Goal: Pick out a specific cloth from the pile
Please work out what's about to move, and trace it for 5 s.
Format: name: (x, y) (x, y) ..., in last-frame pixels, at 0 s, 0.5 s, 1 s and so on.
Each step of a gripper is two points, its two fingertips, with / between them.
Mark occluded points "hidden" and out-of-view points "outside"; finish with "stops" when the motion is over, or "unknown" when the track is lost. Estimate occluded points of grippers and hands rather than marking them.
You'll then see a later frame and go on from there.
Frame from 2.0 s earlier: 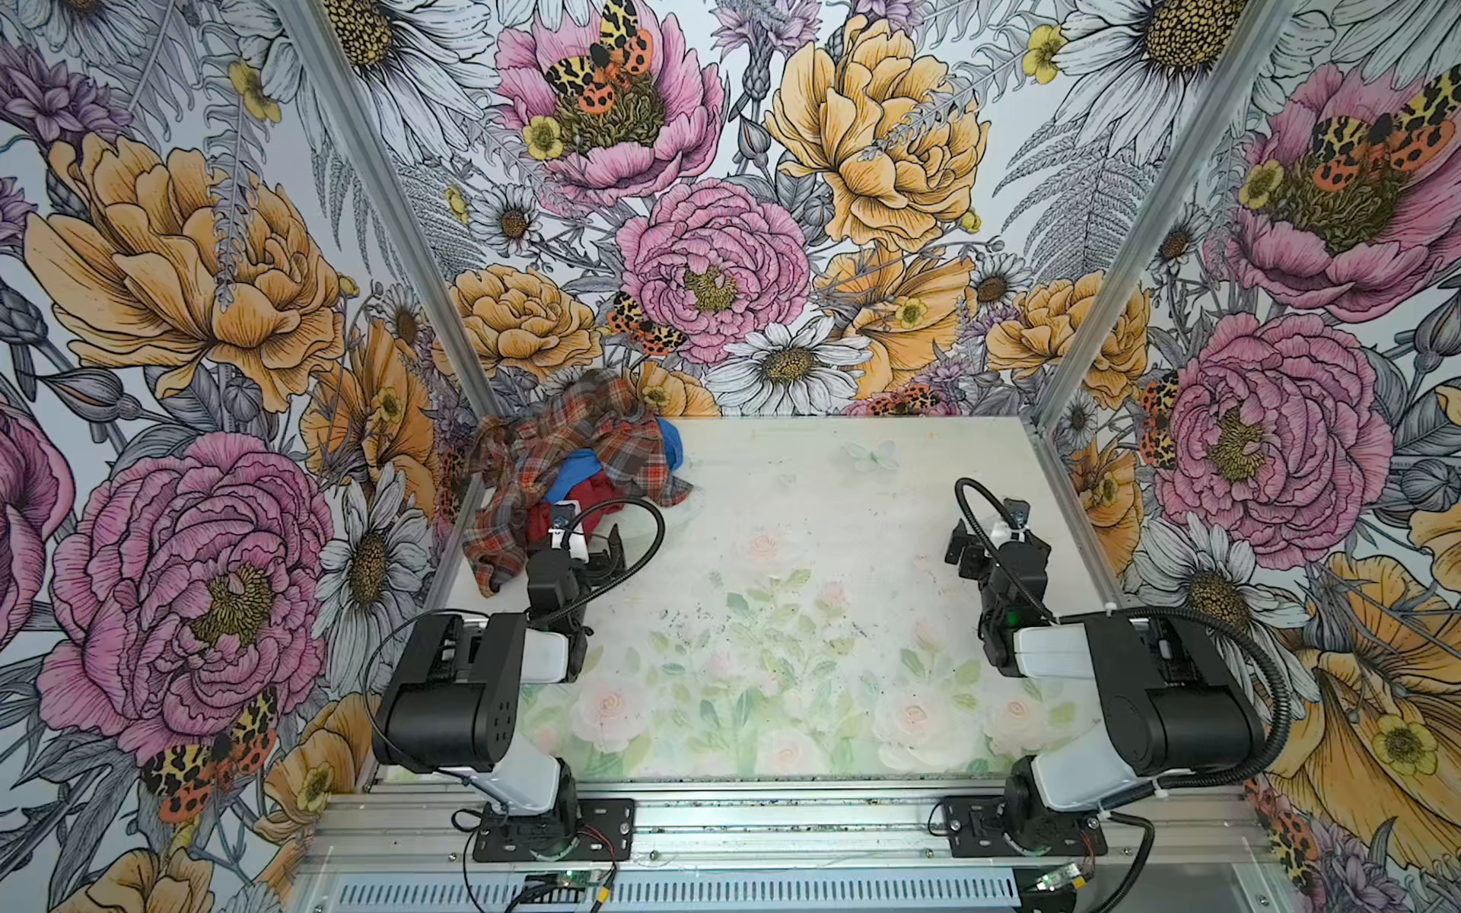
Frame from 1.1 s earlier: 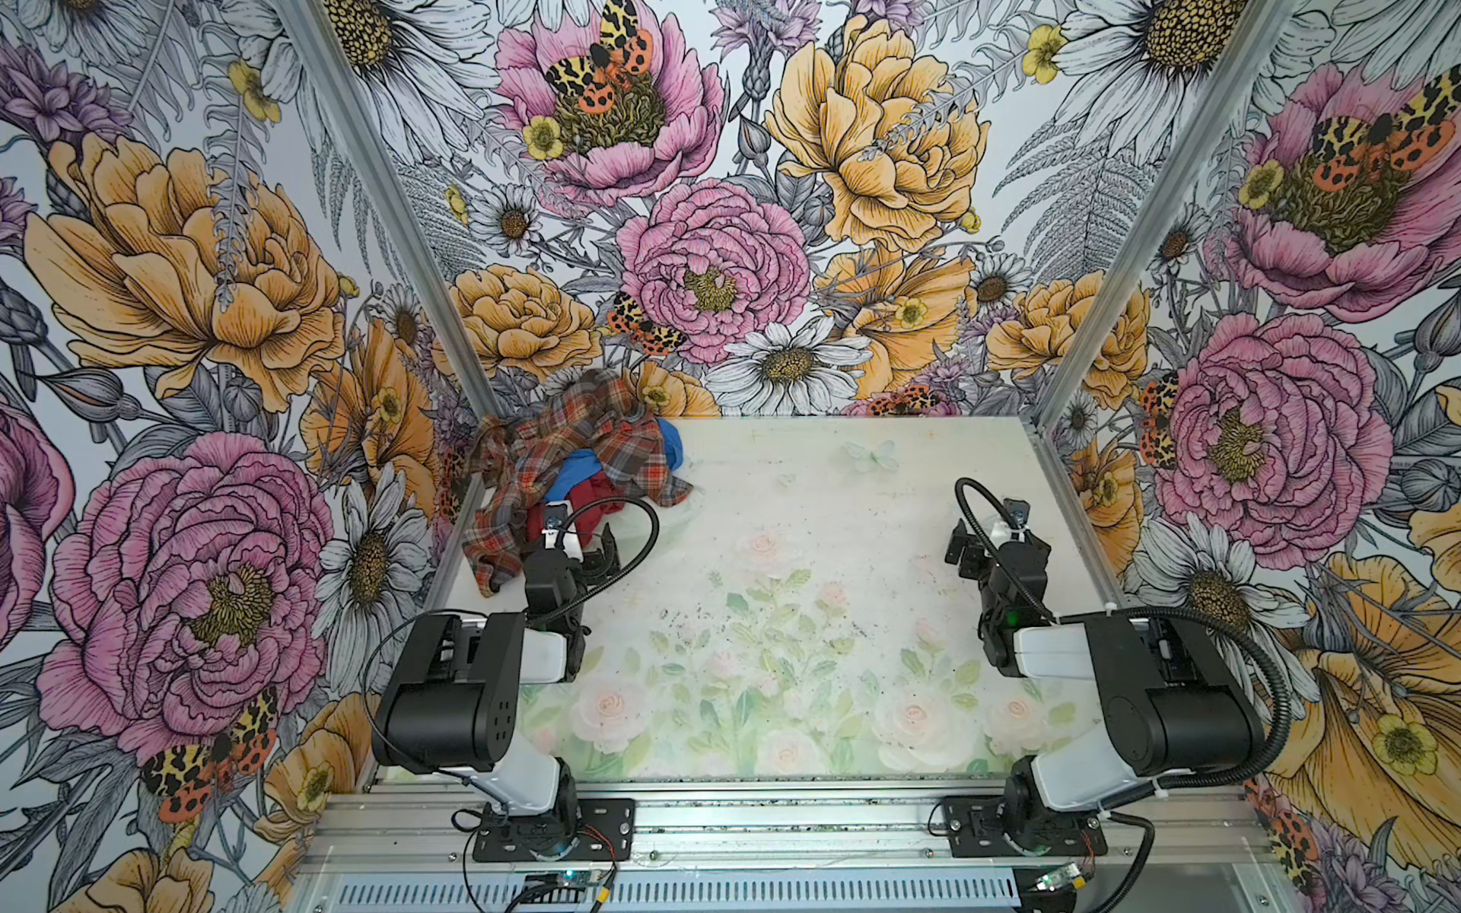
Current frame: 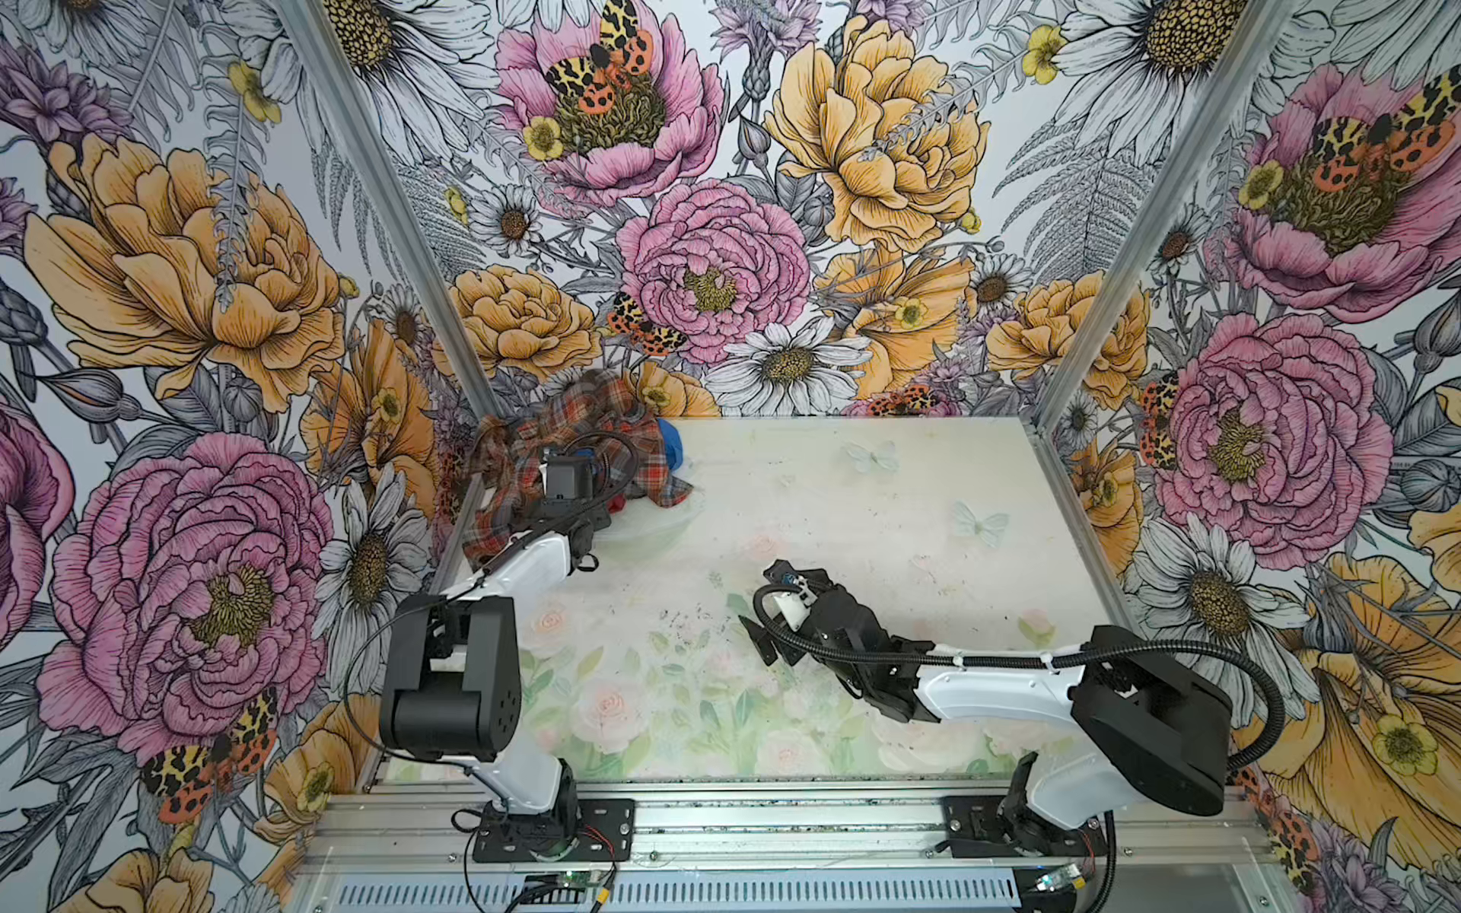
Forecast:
red cloth: (575, 507) (575, 507) (580, 500) (587, 461) (823, 450) (885, 534) (886, 557) (886, 559) (886, 559) (911, 483) (963, 433)
robot's left gripper: (555, 511)/(592, 500) (567, 512)/(598, 501) (578, 504)/(580, 503) (556, 354)/(559, 353) (811, 256)/(814, 257) (822, 439)/(843, 450) (743, 437)/(800, 478) (720, 506)/(767, 551) (705, 490)/(756, 531) (700, 482)/(754, 521) (701, 479)/(755, 517)
robot's right gripper: (743, 615)/(788, 574) (735, 607)/(780, 564) (742, 598)/(789, 557) (788, 556)/(841, 532) (878, 529)/(937, 528) (898, 536)/(960, 540) (883, 528)/(942, 533) (843, 567)/(891, 563) (854, 575)/(857, 575) (921, 418)/(925, 419) (1041, 281)/(1046, 283)

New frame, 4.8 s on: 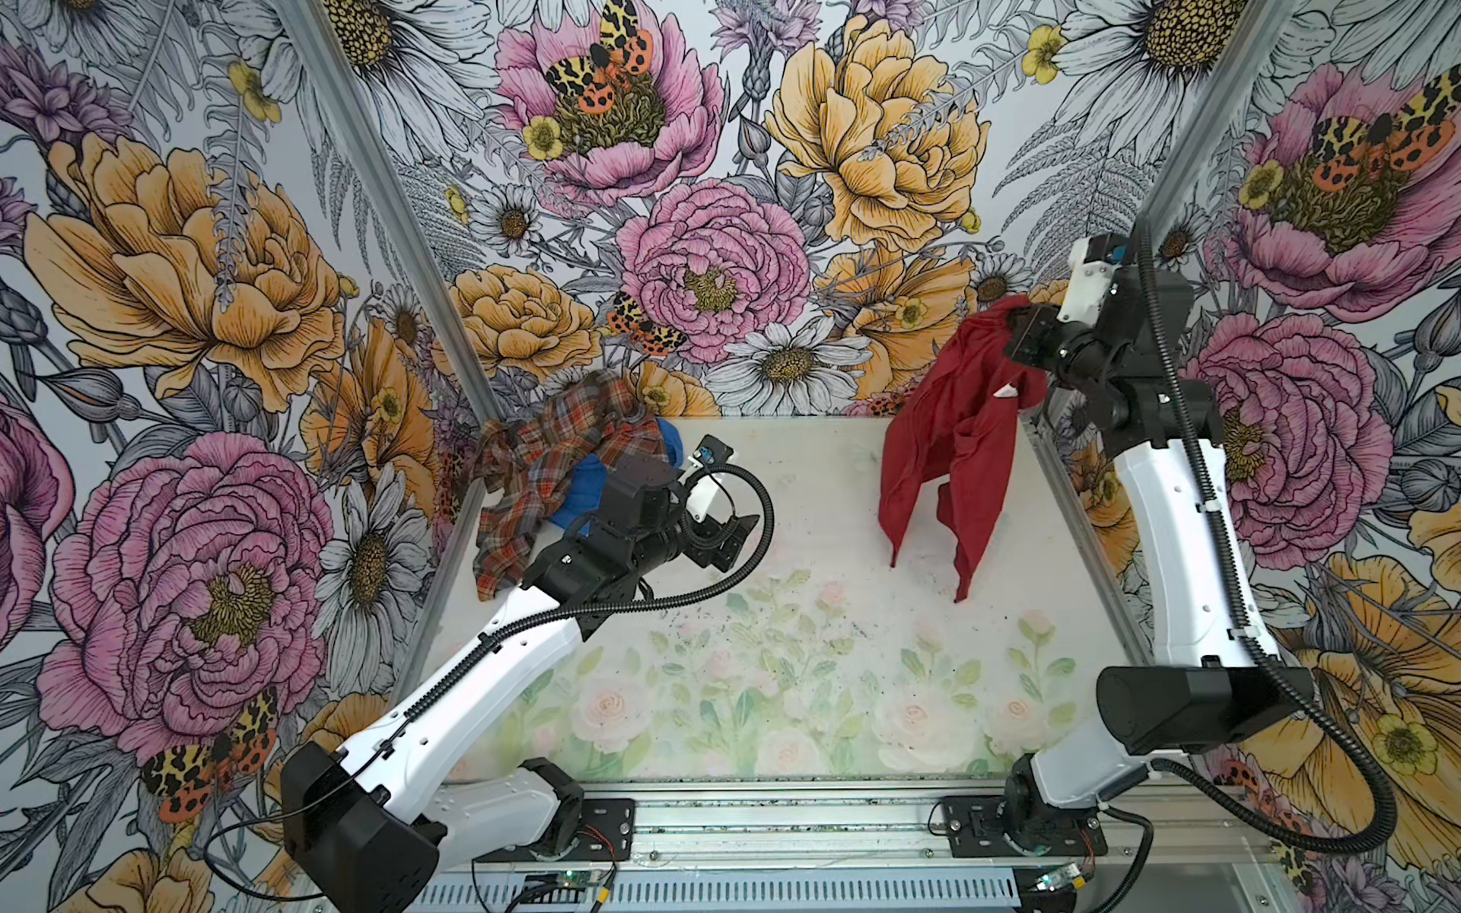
red cloth: (959, 429) (968, 438) (943, 476) (938, 506) (933, 515) (929, 516) (929, 516) (929, 516) (929, 515) (942, 508) (962, 492)
robot's left gripper: (701, 479)/(755, 519) (701, 479)/(755, 517) (701, 482)/(755, 520) (738, 502)/(783, 551) stops
robot's right gripper: (1009, 314)/(1014, 315) (1004, 314)/(1008, 316) (960, 389)/(964, 390) (994, 482)/(999, 483) (910, 489)/(913, 489) (916, 497)/(936, 501) (930, 481)/(978, 484) (890, 514)/(937, 507) (907, 521)/(954, 518) (940, 513)/(946, 514) (996, 456)/(1006, 458)

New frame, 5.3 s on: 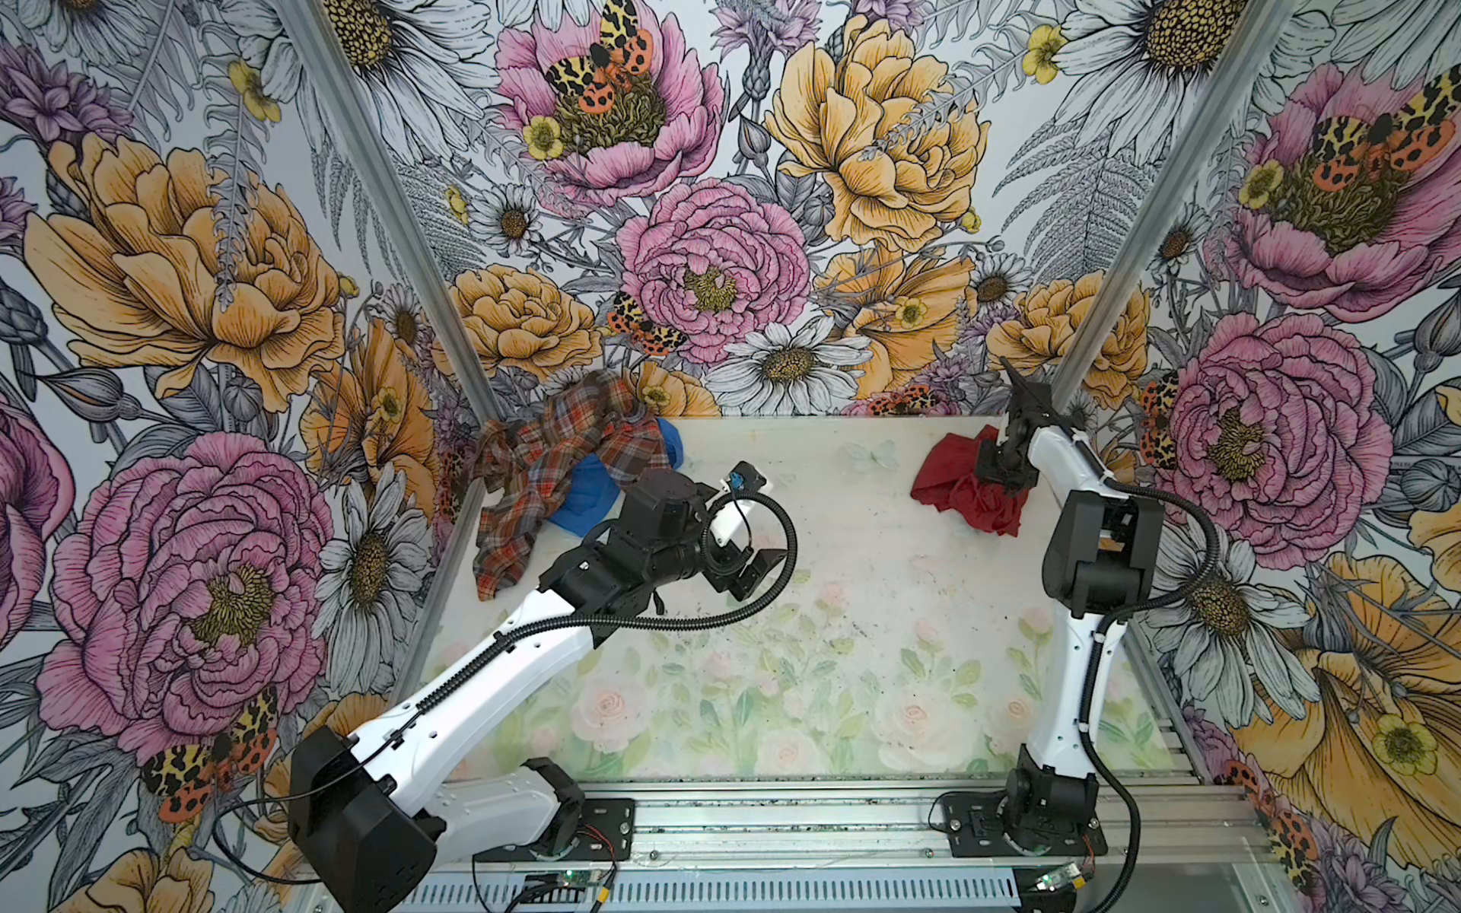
robot's left gripper: (738, 504)/(783, 553) (738, 503)/(782, 553) (737, 503)/(782, 553) (728, 498)/(775, 545) (675, 480)/(733, 519) (573, 479)/(640, 488) (570, 503)/(632, 498) (576, 501)/(638, 496) (570, 501)/(632, 496) (559, 510)/(620, 506) (535, 565)/(595, 554)
robot's right gripper: (986, 474)/(995, 476) (962, 483)/(1001, 492) (972, 463)/(1019, 474) (952, 426)/(1011, 434) (989, 490)/(1058, 501) (999, 532)/(1067, 549) (979, 541)/(1042, 555) (980, 538)/(1041, 554) (977, 541)/(1038, 557) (977, 539)/(1037, 555) (971, 527)/(1031, 540)

